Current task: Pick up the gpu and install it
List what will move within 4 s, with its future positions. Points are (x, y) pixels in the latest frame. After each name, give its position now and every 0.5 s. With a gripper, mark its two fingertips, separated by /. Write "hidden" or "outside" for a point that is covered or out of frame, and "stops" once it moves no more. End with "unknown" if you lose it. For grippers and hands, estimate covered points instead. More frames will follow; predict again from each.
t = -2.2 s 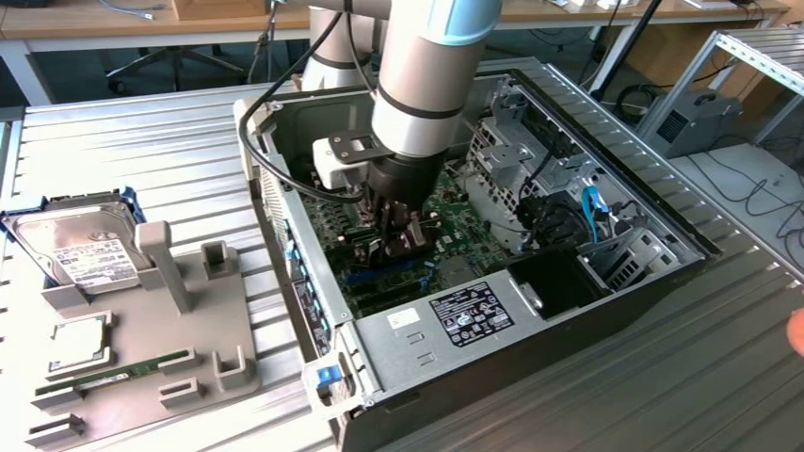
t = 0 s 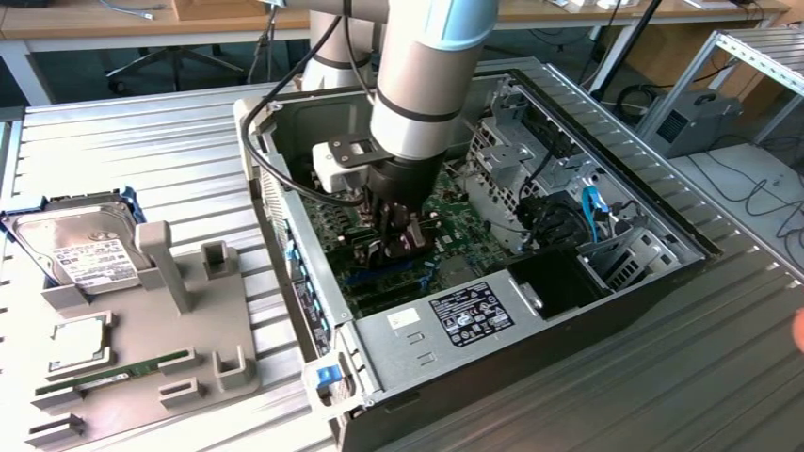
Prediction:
gripper: (379, 248)/(385, 258) (379, 248)/(385, 259) (379, 249)/(385, 259) (379, 251)/(384, 261) (379, 252)/(384, 262) (379, 252)/(384, 262) (378, 250)/(385, 264) (378, 245)/(386, 259) (380, 232)/(388, 246)

